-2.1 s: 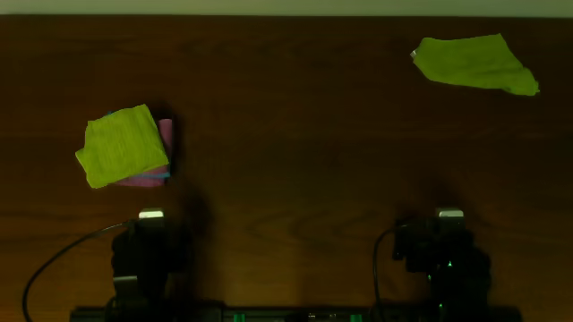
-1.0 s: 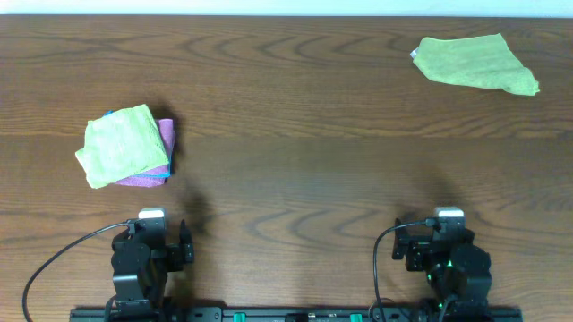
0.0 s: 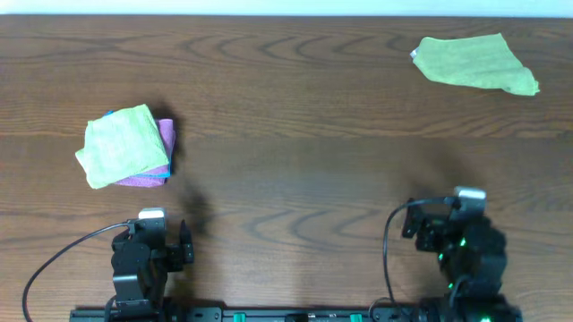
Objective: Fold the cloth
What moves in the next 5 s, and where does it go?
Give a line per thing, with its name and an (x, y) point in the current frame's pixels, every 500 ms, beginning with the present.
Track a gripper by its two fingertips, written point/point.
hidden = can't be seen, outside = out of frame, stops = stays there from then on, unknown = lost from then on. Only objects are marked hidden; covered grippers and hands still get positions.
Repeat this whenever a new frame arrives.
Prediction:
green cloth with white tag: (473, 63) (473, 63) (473, 63) (473, 63) (473, 63) (473, 63) (473, 63) (473, 63) (473, 63) (457, 72) (417, 92)
robot's right gripper: (413, 197)/(461, 203) (450, 126)/(499, 141) (470, 81)/(515, 98) (482, 66)/(527, 83) (519, 46)/(561, 67) (519, 59)/(556, 80) (522, 76)/(556, 98) (512, 80)/(532, 93) (497, 67)/(528, 88) (502, 82)/(503, 83) (478, 68)/(478, 68)

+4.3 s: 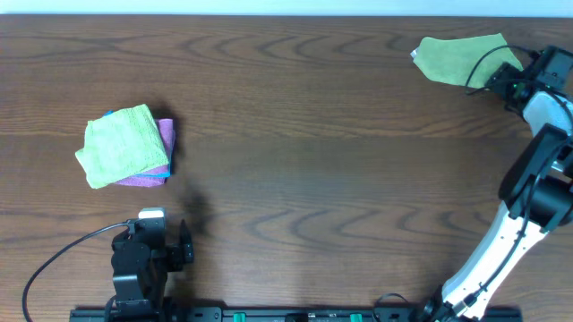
green cloth with white tag: (473, 63) (433, 84) (393, 104) (353, 119) (312, 113) (316, 110) (319, 108) stops
robot's right gripper: (496, 76)/(515, 90) (492, 80)/(492, 80) (436, 79)/(436, 79) (355, 106)/(355, 106) (322, 93)/(323, 92) (316, 74)/(333, 69) (308, 57)/(348, 48) (271, 116)/(307, 96) (266, 143)/(293, 124) (267, 149)/(290, 134) (273, 146)/(284, 140)

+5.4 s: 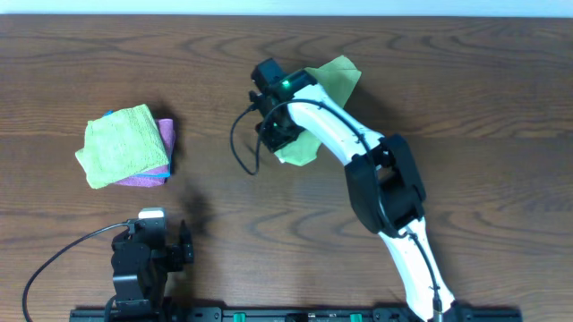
green cloth with white tag: (317, 111) (286, 122) (265, 129) (287, 119) (312, 113) (339, 110) (351, 115) (339, 134) (332, 125) (329, 103) (330, 101)
robot's right gripper: (273, 145)/(273, 145) (212, 163)/(212, 163) (262, 122)/(262, 122) (316, 119)/(316, 119) (347, 51)/(347, 51) (411, 45)/(411, 45) (316, 119)/(316, 119) (336, 120)/(336, 120) (332, 75)/(332, 75) (347, 33)/(369, 27) (342, 52)/(378, 42)

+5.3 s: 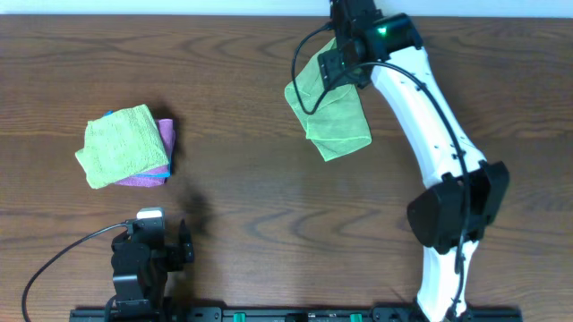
green cloth with white tag: (330, 101) (330, 101) (330, 101) (330, 101) (330, 101) (330, 101) (331, 101) (338, 103) (368, 109) (378, 111) (379, 111)
robot's left gripper: (145, 219)/(188, 217) (145, 219)/(188, 217) (145, 219)/(188, 217) (145, 219)/(188, 217) (145, 219)/(188, 217) (145, 219)/(188, 217) (145, 219)/(188, 217) (145, 219)/(188, 217) (145, 219)/(188, 217) (148, 218)/(190, 217) (160, 215)/(200, 214)
robot's right gripper: (326, 79)/(359, 71) (297, 113)/(322, 108) (298, 119)/(320, 116) (301, 123)/(321, 120) (304, 124)/(321, 122) (312, 123)/(316, 122) (329, 128)/(329, 128) (381, 115)/(381, 115) (432, 111)/(432, 111) (440, 119)/(474, 121) (362, 127)/(389, 119)

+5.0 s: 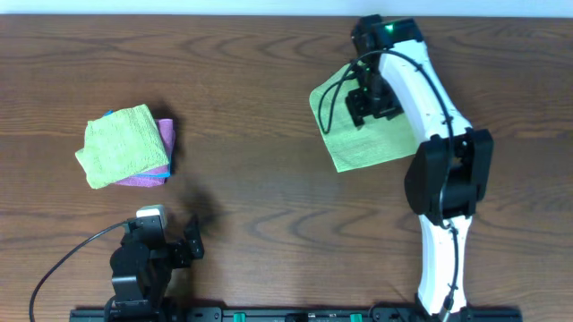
green cloth with white tag: (379, 111) (379, 111) (379, 111) (379, 112) (371, 124) (341, 159) (330, 162) stops
robot's left gripper: (161, 215)/(200, 214) (165, 218)/(203, 216) (164, 216)/(203, 214) (164, 216)/(203, 214) (164, 214)/(202, 212) (163, 212)/(202, 210) (164, 215)/(202, 212) (160, 167)/(201, 165) (237, 114)/(274, 115) (278, 124)/(304, 112) (287, 130)/(311, 114)
robot's right gripper: (359, 127)/(387, 119) (345, 137)/(370, 128) (337, 168)/(361, 157) (337, 168)/(354, 160) (329, 178)/(329, 178) (281, 210)/(285, 207) (249, 185)/(271, 170) (302, 114)/(330, 106) (374, 106)/(417, 99) (411, 110)/(458, 107) (412, 110)/(459, 107)

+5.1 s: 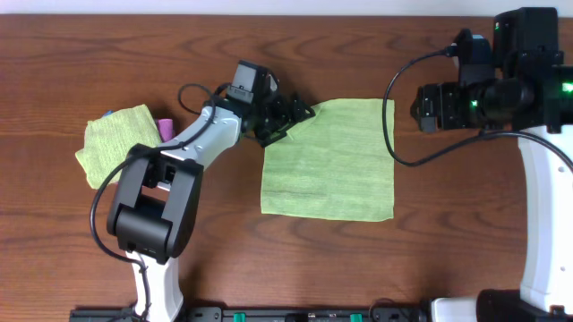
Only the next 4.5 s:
robot's left gripper: (291, 129)/(314, 114) (295, 124)/(309, 116) (298, 113)/(299, 113) (273, 106)/(283, 100) (252, 110)/(282, 98) (228, 132)/(263, 126) (229, 189)/(258, 180) (241, 204)/(263, 188) (254, 203)/(275, 187) (270, 198)/(289, 182)
robot's right gripper: (412, 110)/(459, 107) (412, 110)/(459, 107) (412, 112)/(458, 109) (406, 120)/(452, 117) (409, 128)/(452, 124) (422, 189)/(463, 190) (407, 200)/(437, 208) (398, 188)/(416, 208) (395, 191)/(412, 214) (389, 201)/(404, 226)

